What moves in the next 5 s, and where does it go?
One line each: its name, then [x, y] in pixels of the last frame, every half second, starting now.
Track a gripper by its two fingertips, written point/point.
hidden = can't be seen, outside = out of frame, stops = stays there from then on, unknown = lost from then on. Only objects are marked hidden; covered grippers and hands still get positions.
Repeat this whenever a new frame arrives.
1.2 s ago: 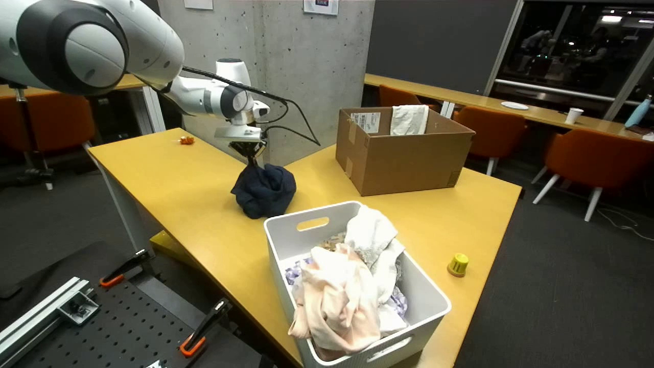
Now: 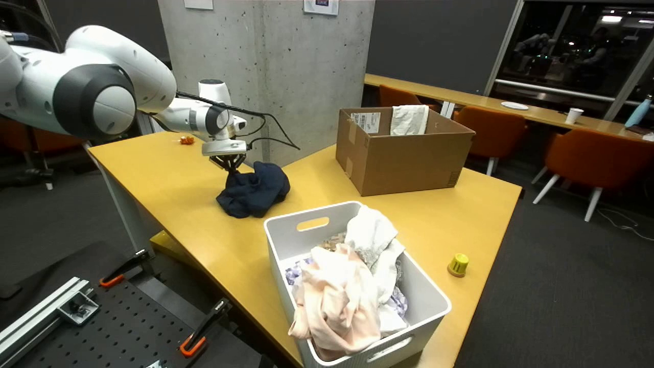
gripper: [233, 175]/[232, 175] [244, 171]/[232, 173] [267, 170]/[244, 173] [267, 182]/[244, 186] [268, 180]/[246, 185] [268, 177]/[247, 184] [268, 176]/[248, 182] [270, 180]/[250, 186] [270, 182]/[256, 186] [267, 183]/[261, 185] [271, 182]/[266, 184]

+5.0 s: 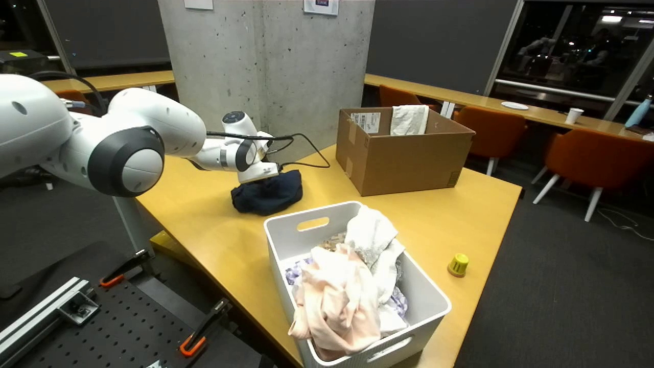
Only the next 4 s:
dark navy cloth: [267, 192] [279, 184] [292, 175] [303, 173] [310, 185] [310, 225] [310, 251] stops
gripper: [271, 182]/[266, 184] [282, 167]/[277, 168] [292, 150]/[287, 151] [310, 147]/[304, 148] [318, 153]/[312, 154] [323, 207]/[316, 207] [321, 236]/[311, 233] [347, 221]/[315, 217] [278, 148]/[242, 147]

